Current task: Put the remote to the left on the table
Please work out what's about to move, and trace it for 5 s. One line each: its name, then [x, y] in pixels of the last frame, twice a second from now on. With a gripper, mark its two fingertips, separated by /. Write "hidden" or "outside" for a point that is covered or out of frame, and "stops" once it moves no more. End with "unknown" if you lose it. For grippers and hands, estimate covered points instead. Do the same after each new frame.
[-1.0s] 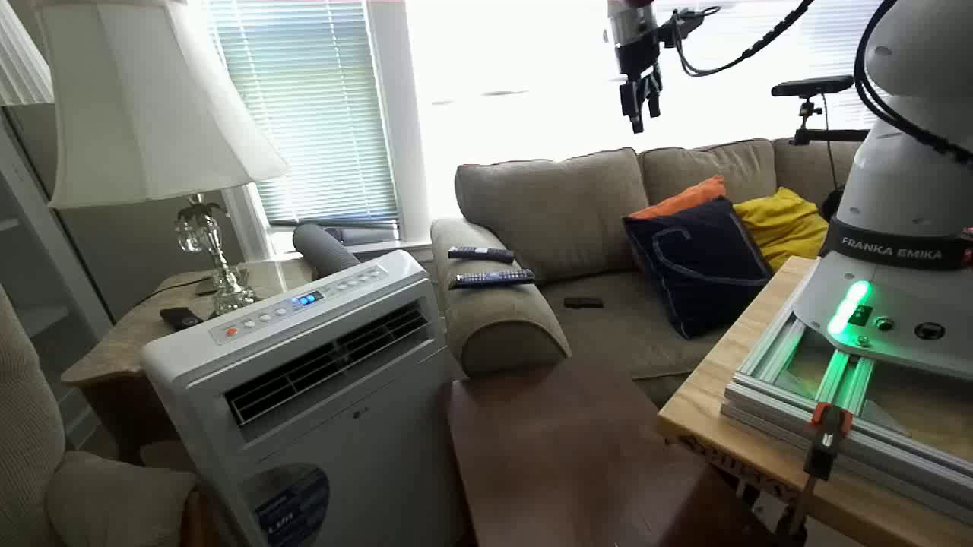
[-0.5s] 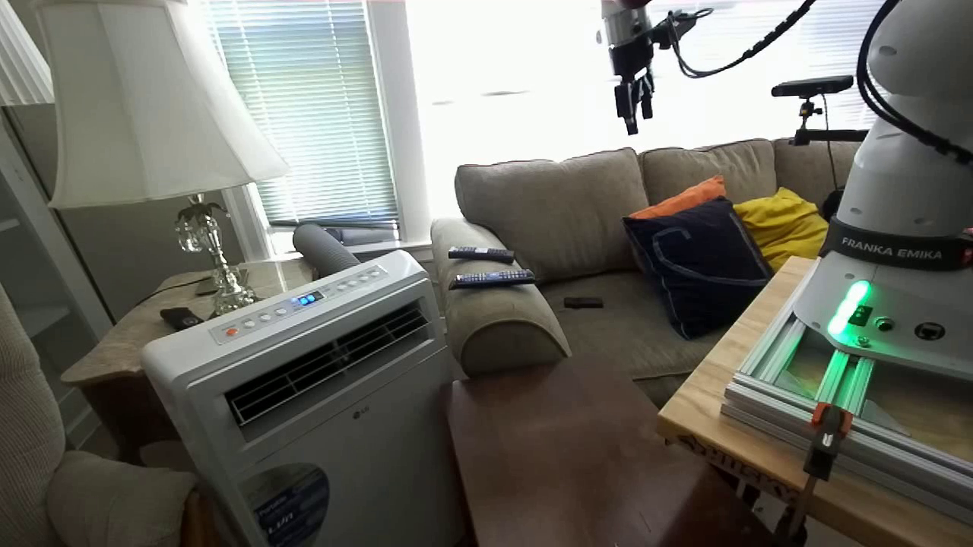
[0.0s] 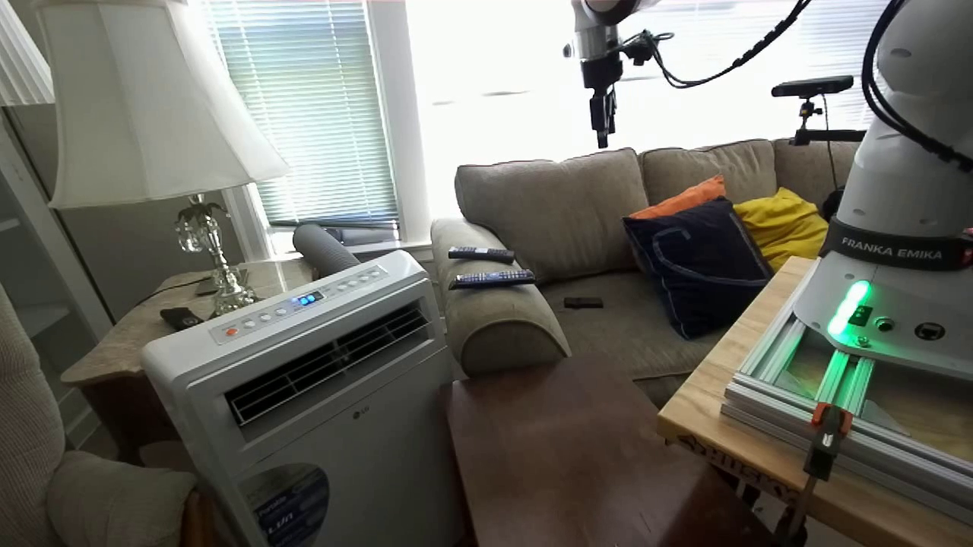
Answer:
long black remote control: [493, 280] [493, 280] [493, 280] [493, 280] [493, 280] [493, 280] [493, 280] [493, 280] [492, 276] [499, 249] [540, 218]
gripper: [611, 133]/[604, 147] [558, 167]/[558, 176] [509, 205]/[509, 218] [498, 238]/[496, 254] [491, 251]/[486, 267] [491, 260]/[486, 276] [494, 263]/[490, 279] [503, 271]/[503, 286] [502, 276]/[503, 286] [507, 245]/[507, 253] [553, 214]/[556, 219]

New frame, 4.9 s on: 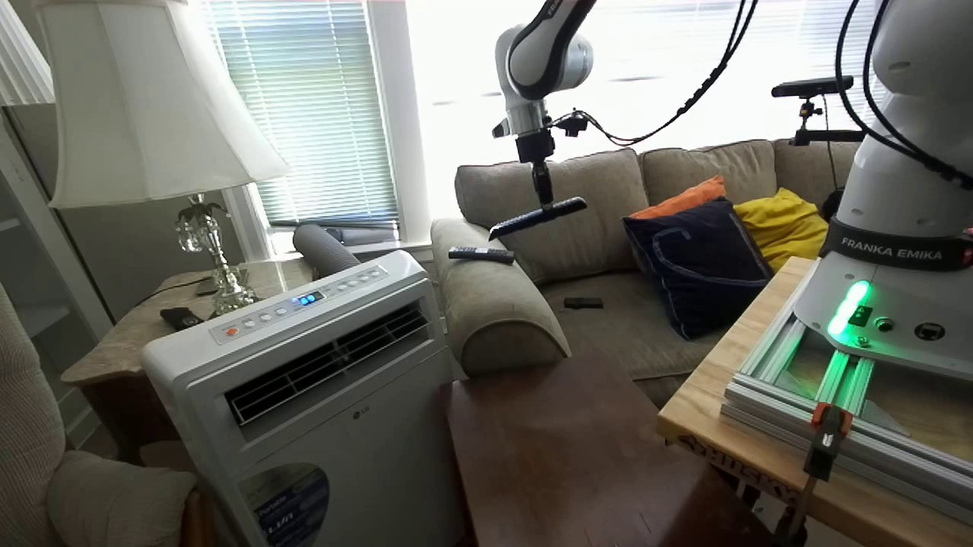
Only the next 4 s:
long black remote control: [538, 217] [555, 222] [552, 249] [548, 295] [544, 351] [526, 389] [523, 394] stops
gripper: [548, 214]/[550, 219] [566, 219]/[570, 224] [565, 227]/[568, 233] [559, 304]/[563, 316] [551, 344]/[557, 361] [536, 380]/[542, 398] [531, 380]/[541, 404] [530, 347]/[545, 373] [540, 265]/[545, 284]

